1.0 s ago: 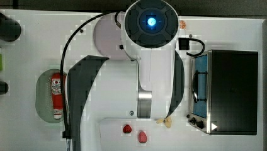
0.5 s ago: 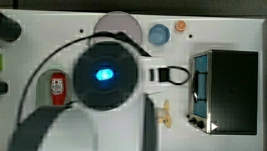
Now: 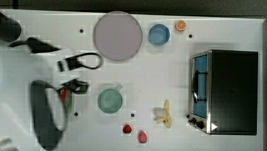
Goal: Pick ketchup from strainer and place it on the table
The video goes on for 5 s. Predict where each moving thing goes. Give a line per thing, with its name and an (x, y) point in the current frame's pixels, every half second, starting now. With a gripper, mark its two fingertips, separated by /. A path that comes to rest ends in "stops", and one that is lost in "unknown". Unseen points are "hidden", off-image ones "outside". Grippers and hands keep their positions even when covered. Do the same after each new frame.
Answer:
red ketchup bottle: (58, 94) (58, 94) (58, 94) (58, 94) (58, 94) (52, 92) (47, 87) (59, 66) (67, 51) hidden hidden
gripper: (79, 85)/(53, 74) (44, 103)/(20, 101) (45, 101)/(23, 102) (62, 103)/(43, 103) (68, 100)/(51, 99) (64, 98)/(51, 97) (46, 98)/(31, 95) (40, 83)/(24, 78) (91, 58)/(77, 51) (153, 57)/(139, 49) (156, 64)/(144, 57)

